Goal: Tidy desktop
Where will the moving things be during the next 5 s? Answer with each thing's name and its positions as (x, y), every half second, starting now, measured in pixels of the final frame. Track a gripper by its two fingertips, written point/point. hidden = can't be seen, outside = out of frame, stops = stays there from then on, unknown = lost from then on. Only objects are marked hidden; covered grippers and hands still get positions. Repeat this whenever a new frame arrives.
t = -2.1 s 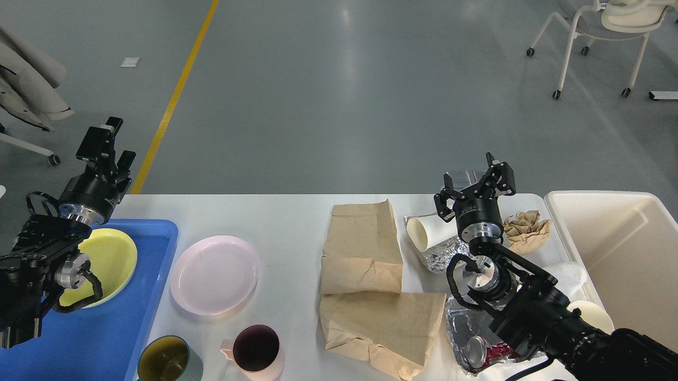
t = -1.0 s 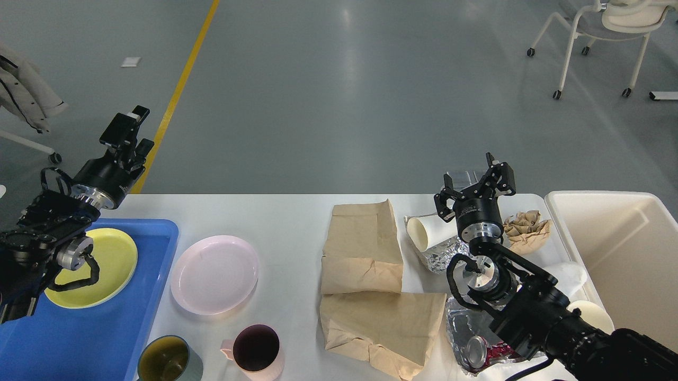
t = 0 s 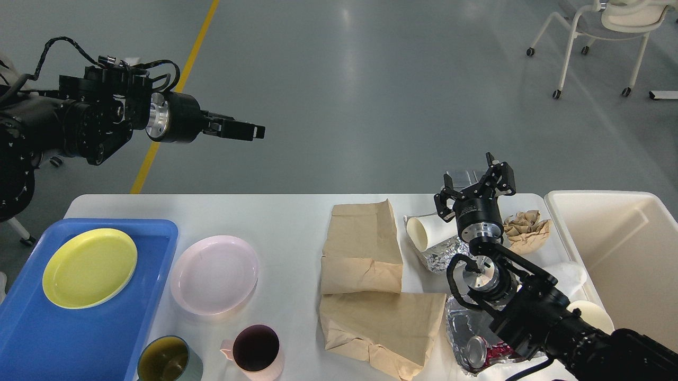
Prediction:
robot's left gripper: (262, 142)/(230, 132) (301, 169)/(268, 150) (303, 154)/(268, 133) (276, 185)/(230, 184) (227, 249)/(181, 252) (245, 323)/(202, 324) (245, 330)/(204, 330) (259, 328)/(221, 328) (269, 326)/(231, 326) (270, 330)/(232, 329) (252, 337)/(234, 336)

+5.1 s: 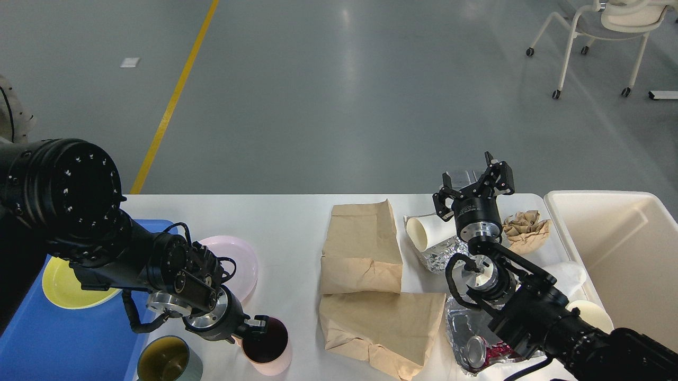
pink mug: (266, 346) (267, 340) (261, 316) (172, 247) (79, 219) (26, 276) (13, 325) (2, 341) (7, 349) (13, 356) (13, 357)
robot's left gripper: (251, 337)/(235, 336) (245, 336)/(238, 335) (230, 298)/(230, 298) (155, 213)/(155, 213) (38, 228)/(38, 228) outside outside outside outside outside outside

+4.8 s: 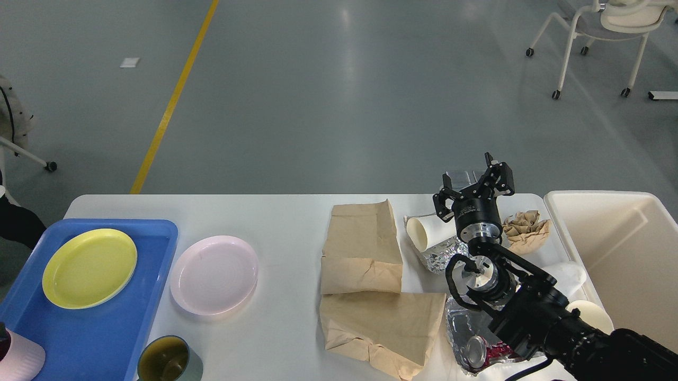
teal mug with olive interior: (169, 362) (169, 362) (169, 362) (169, 362) (169, 362) (169, 362) (169, 362) (169, 362) (169, 362) (172, 368) (166, 346)
robot's left gripper: outside (3, 347)/outside (94, 204)/(37, 219) (220, 157)/(170, 168) (202, 267)/(151, 272) (163, 331)/(109, 333) (161, 363)/(109, 365) (164, 372)/(121, 373) (155, 375)/(136, 375) (148, 377)/(148, 377) (147, 363)/(147, 363)

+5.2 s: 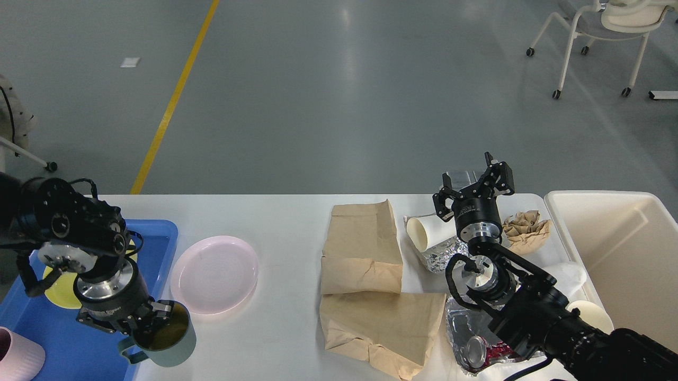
teal mug with olive interior: (163, 333) (140, 291) (115, 302) (98, 327) (79, 349) (74, 352) (66, 357) (60, 359) stops
robot's left gripper: (139, 335)/(139, 335) (120, 246)/(120, 246) (84, 301)/(84, 301) (70, 325)/(70, 325) (49, 352)/(49, 352) (51, 356)/(37, 358) (60, 350)/(24, 357) (60, 344)/outside (96, 195)/(29, 211) (161, 275)/(110, 292) (189, 305)/(147, 327)

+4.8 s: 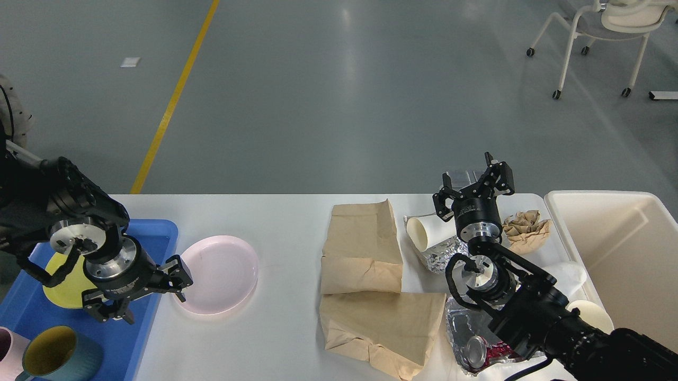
pink plate: (214, 275) (214, 275) (214, 275) (214, 275) (214, 275) (215, 279) (222, 286) (214, 287) (205, 278) (149, 272) (120, 258)
robot's left gripper: (179, 300)/(133, 320) (196, 298)/(160, 322) (194, 302)/(169, 321) (191, 311)/(181, 320) (188, 307)/(178, 316) (183, 314)/(178, 318) (181, 316)/(181, 316) (169, 314)/(169, 314) (157, 288)/(157, 288) (88, 269)/(88, 269) (59, 262)/(59, 262)

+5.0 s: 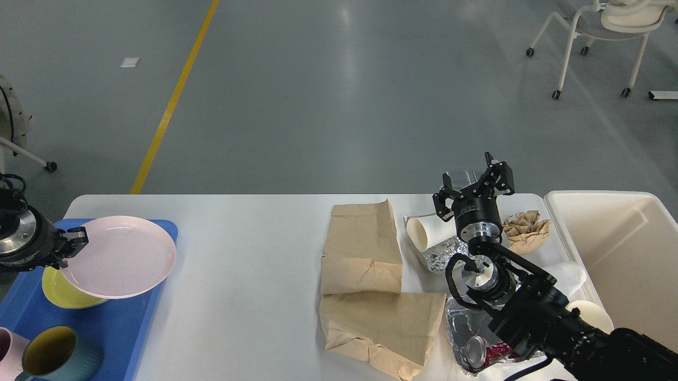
pink plate: (118, 257) (98, 252) (74, 253) (86, 261) (91, 266) stops
robot's left gripper: (58, 262)/(58, 262) (42, 274)/(42, 274) (22, 285)/(22, 285) (50, 281)/(32, 299) (63, 269)/(26, 305) (110, 208)/(91, 247) (108, 170)/(98, 211) (149, 131)/(170, 169) (123, 141)/(166, 161) (119, 141)/(164, 160) (117, 143)/(163, 161)

